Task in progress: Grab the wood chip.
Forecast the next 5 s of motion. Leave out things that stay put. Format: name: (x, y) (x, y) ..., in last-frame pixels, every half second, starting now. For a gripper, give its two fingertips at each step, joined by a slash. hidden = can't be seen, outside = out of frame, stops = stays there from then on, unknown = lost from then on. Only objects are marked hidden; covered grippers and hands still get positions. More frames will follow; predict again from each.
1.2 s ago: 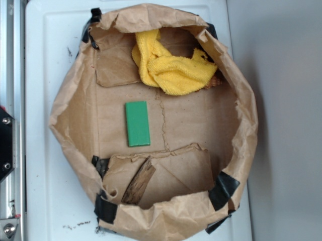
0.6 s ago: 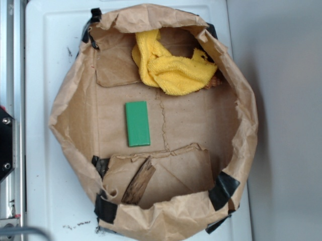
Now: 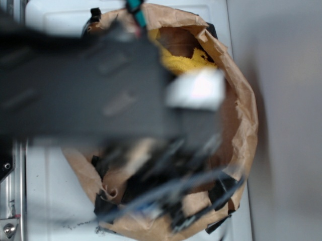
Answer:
black robot gripper: (116, 143)/(164, 153) (135, 115)/(183, 121) (141, 123)/(181, 126) (130, 150)/(166, 152) (128, 173)/(161, 181) (122, 174)/(152, 187) (116, 176)/(143, 194) (115, 175)/(142, 193) (116, 172)/(143, 189) (119, 168)/(145, 185) (123, 168)/(142, 180)

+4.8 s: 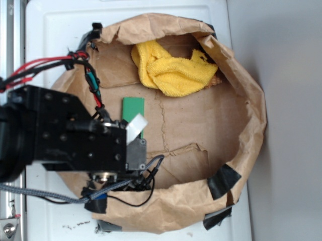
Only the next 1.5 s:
black robot gripper: (119, 167)/(144, 182) (133, 166)/(147, 175) (167, 146)/(183, 156) (202, 127)/(218, 138)

